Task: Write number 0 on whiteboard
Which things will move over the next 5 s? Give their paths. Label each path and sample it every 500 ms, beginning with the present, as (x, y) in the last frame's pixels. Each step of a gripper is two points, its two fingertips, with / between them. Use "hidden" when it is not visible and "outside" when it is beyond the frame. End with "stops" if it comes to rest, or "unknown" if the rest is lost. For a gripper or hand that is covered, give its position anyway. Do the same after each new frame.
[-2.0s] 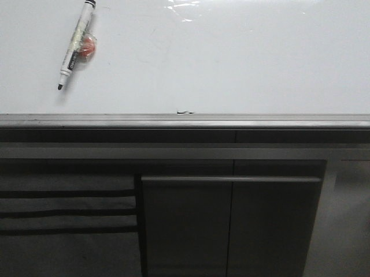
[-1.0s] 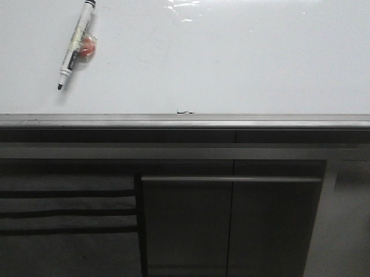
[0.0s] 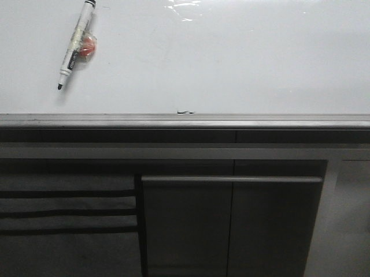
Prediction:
white marker with taped red magnet: (77, 44) (77, 44) (77, 44) (77, 44) (76, 44) (76, 44) (117, 36) (147, 35) (161, 39) (160, 37) (184, 23)
robot's left gripper: outside outside (12, 38)/(40, 40) (55, 61)/(79, 64) (66, 58)/(76, 61) (55, 57)/(61, 59) (88, 66)/(91, 69) (129, 60)/(129, 64) (130, 61)/(130, 64) (128, 63)/(127, 67) outside/(125, 5)
robot's right gripper: outside outside outside outside outside outside (343, 12)/(355, 17) (240, 4)/outside (212, 1)/outside (214, 2)/outside outside

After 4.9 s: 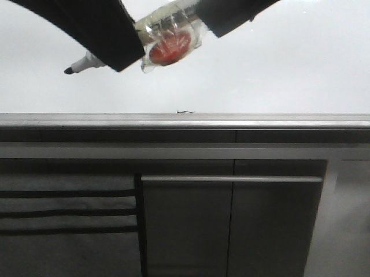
white marker with taped red magnet: (159, 28) (283, 3) (287, 27) (252, 43) (244, 64) (225, 60) (234, 34) (217, 8) (215, 6) (202, 6) (146, 11)
robot's left gripper: (126, 29)/(131, 42) outside outside outside outside outside outside (115, 34)/(126, 51) (184, 33)/(201, 48) (189, 34)/(195, 40) (169, 38)/(172, 40)
robot's right gripper: outside outside (321, 1)/(328, 6) (274, 14)/(282, 16) (234, 40)/(241, 42) (247, 24)/(254, 27) outside outside outside outside outside

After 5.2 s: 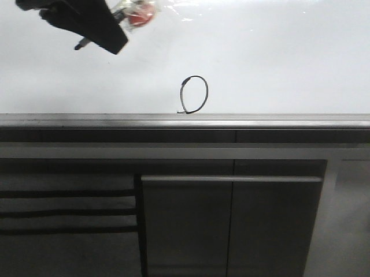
white marker with taped red magnet: (124, 13) (57, 15) (58, 30) (60, 38) stops
robot's left gripper: (113, 38)/(116, 40) (51, 40)/(57, 40) (53, 54)/(61, 54) (50, 51)/(71, 52) outside outside stops

